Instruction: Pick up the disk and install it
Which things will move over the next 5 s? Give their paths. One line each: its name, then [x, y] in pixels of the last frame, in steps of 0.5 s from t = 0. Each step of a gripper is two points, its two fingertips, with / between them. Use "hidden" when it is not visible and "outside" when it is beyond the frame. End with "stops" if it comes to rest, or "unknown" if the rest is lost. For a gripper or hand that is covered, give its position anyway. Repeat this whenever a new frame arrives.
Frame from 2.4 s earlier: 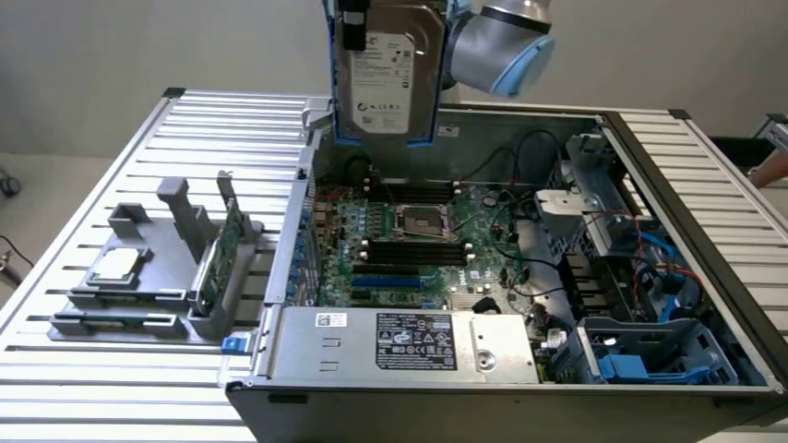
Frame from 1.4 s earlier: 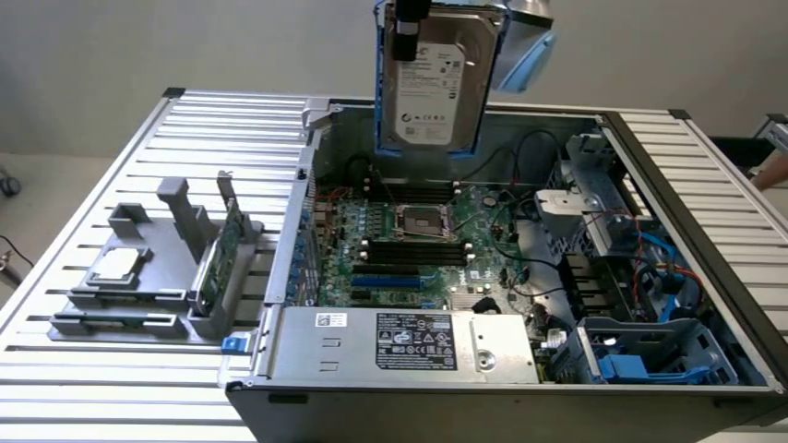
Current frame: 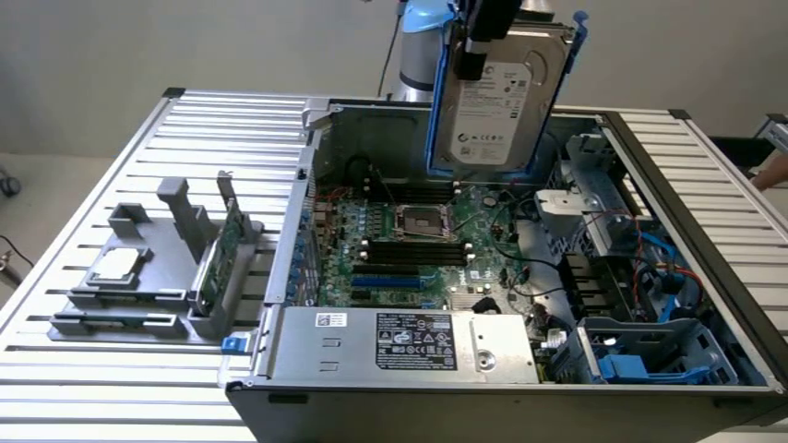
hard disk in blue caddy: [501, 97] [521, 105] [541, 113] [561, 123] [579, 132] [597, 144] [615, 156] [629, 170] [642, 183] [656, 196] [669, 209]
gripper: [467, 76]/[471, 89] [487, 84]/[492, 97] [506, 91]/[513, 105] [524, 99]/[531, 114] [540, 108]/[548, 124] [556, 119]/[566, 136] [573, 130]/[584, 148] [589, 143]/[601, 162] [606, 155]/[619, 176] [621, 167]/[635, 189] [636, 181]/[651, 204]

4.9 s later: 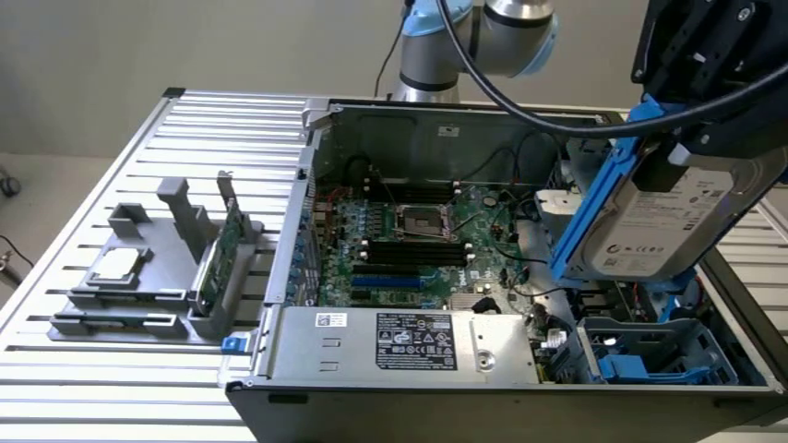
hard disk in blue caddy: [667, 207] [674, 219] [680, 231] [686, 243] [691, 253] [692, 256] [694, 261] [691, 266] stops
gripper: [632, 178]/[648, 201] [653, 192]/[670, 216] [675, 204]/[694, 230] [681, 219]/[699, 246] [677, 226]/[695, 253] [676, 229]/[694, 255] [680, 233]/[698, 258] [676, 240]/[693, 265] stops

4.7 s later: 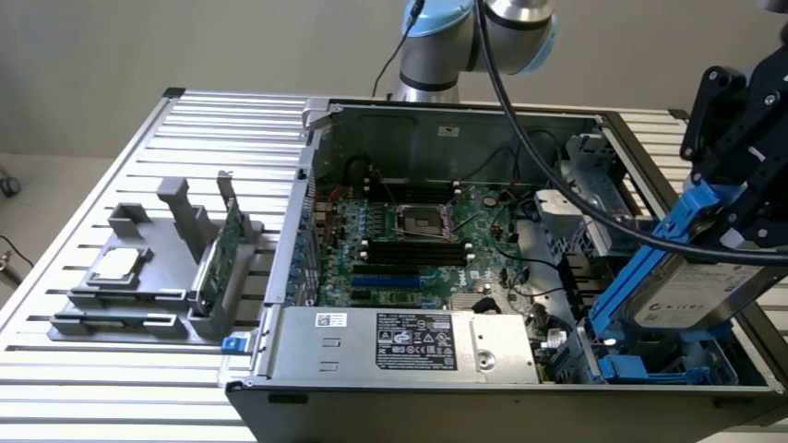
hard disk in blue caddy: [691, 271] [691, 272] [691, 276] [691, 279] [691, 282] [690, 285] [688, 287] [686, 288] stops
gripper: [677, 243]/[694, 268] [677, 244]/[693, 270] [677, 246]/[694, 271] [677, 249]/[694, 275] [677, 253]/[694, 278] [677, 255]/[694, 281] [675, 257]/[692, 283] stops

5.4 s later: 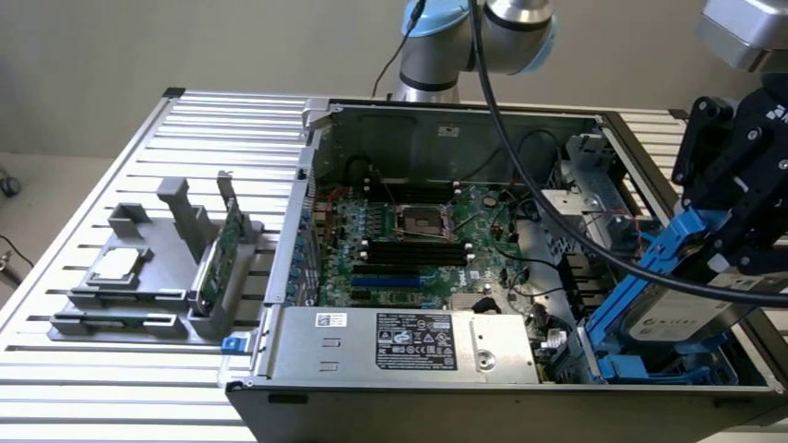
hard disk in blue caddy: [682, 292] [681, 293] [680, 294] [680, 295] [678, 296] [677, 297] [676, 298] [674, 300] [673, 302] [671, 304] [668, 307]
gripper: [669, 261]/[685, 287] [668, 262]/[683, 288] [668, 264]/[683, 290] [667, 266]/[682, 291] [665, 266]/[680, 292] [664, 266]/[678, 292] [663, 267]/[678, 292] [662, 267]/[677, 293] [661, 269]/[675, 295] [659, 272]/[673, 298] [656, 275]/[670, 300]

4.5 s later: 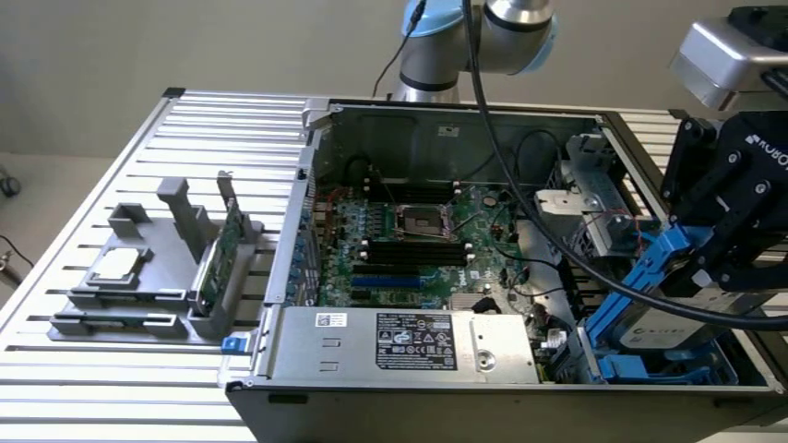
hard disk in blue caddy: [671, 304] [668, 307] [666, 309] [663, 312] [660, 315] [657, 318] [654, 321] [651, 324] [647, 328] [642, 332] [638, 337]
gripper: [659, 272]/[673, 298] [656, 275]/[670, 300] [654, 278]/[667, 303] [651, 281]/[664, 306] [649, 284]/[662, 309] [646, 287]/[659, 312] [643, 291]/[655, 315] [639, 295]/[652, 319] [635, 299]/[647, 324] [630, 304]/[642, 328] [626, 309]/[637, 333]

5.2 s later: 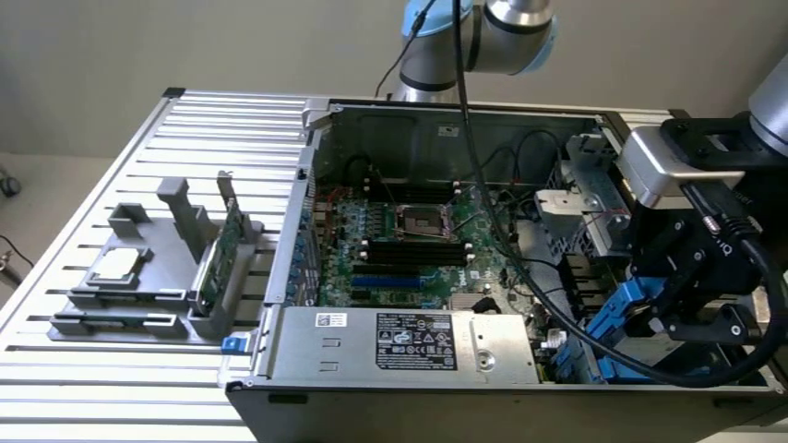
hard disk in blue caddy: [637, 338] [634, 341] [632, 344] [630, 346] [629, 349] [626, 353] [624, 358] stops
gripper: [625, 311]/[636, 335] [621, 315]/[632, 339] [619, 318]/[630, 342] [616, 320]/[627, 344] [613, 323]/[623, 347] [611, 325]/[622, 348] [609, 321]/[622, 353] [609, 320]/[622, 352] [611, 311]/[625, 343] [615, 311]/[626, 335] [623, 318]/[625, 322]

